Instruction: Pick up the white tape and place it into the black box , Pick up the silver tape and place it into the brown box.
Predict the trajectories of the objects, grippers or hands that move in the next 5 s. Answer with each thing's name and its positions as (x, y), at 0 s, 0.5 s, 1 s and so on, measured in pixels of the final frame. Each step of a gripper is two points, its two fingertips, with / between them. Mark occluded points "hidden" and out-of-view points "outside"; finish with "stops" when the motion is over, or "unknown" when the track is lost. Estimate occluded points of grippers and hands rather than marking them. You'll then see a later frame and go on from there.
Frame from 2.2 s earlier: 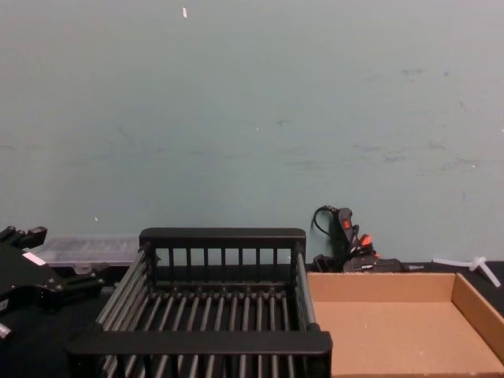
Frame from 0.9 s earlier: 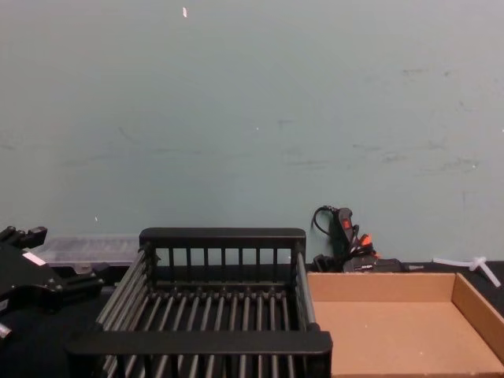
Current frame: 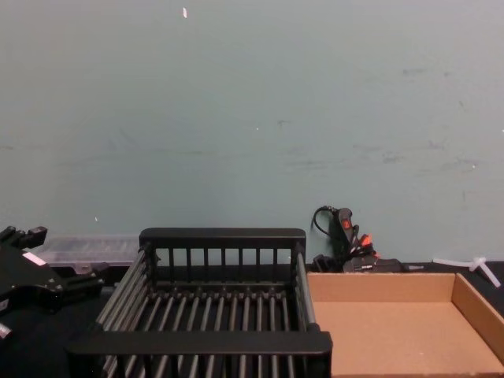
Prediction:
silver tape roll: hidden hidden hidden hidden (471, 343) (438, 277) (410, 273) (410, 298) (410, 323) (409, 328) (409, 328)
right gripper: outside outside outside outside (480, 322)/(495, 314) (445, 258)/(459, 251) (417, 258)/(431, 252) (411, 271)/(430, 265) (405, 285)/(430, 277) (394, 290)/(438, 276) (388, 292)/(445, 273)

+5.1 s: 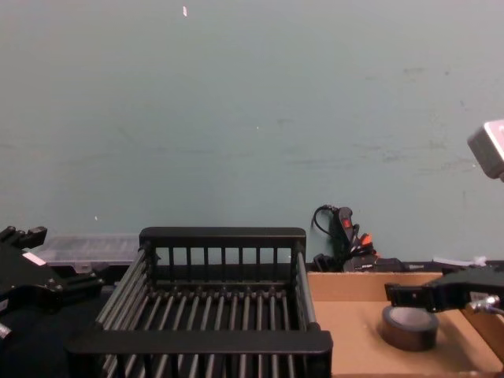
right gripper: (387, 292)/(446, 272) (395, 281)/(452, 262) (413, 303)/(469, 276) outside outside outside outside outside outside outside outside

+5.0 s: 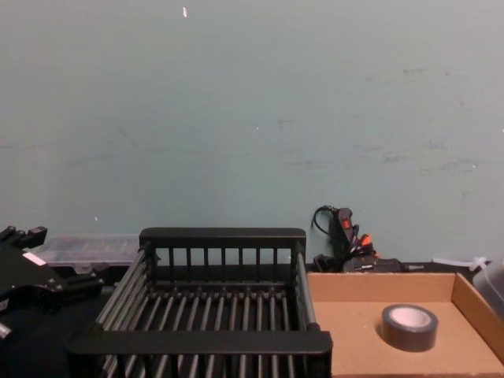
white tape roll: hidden hidden hidden hidden hidden (297, 262) (263, 229) (236, 246) (228, 275) (234, 303) (240, 325)
right gripper: outside outside outside outside outside (320, 232)/(331, 224) (288, 206)/(298, 200) (260, 225)/(270, 219) (251, 253)/(260, 248) (246, 261)/(262, 254) (238, 266)/(268, 251)

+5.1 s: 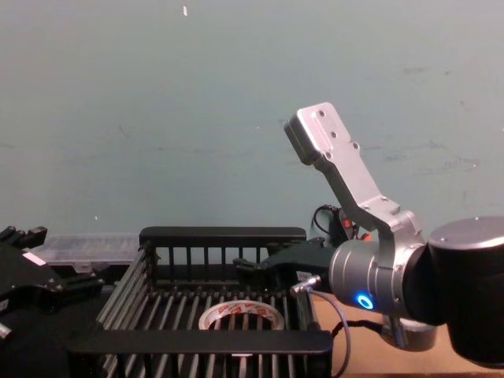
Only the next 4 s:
right gripper: (235, 268)/(270, 250) (228, 274)/(282, 244) (248, 259)/(302, 231) (334, 210)/(394, 187) (421, 219)/(474, 198) (461, 264)/(502, 242) (466, 297)/(502, 275) stops

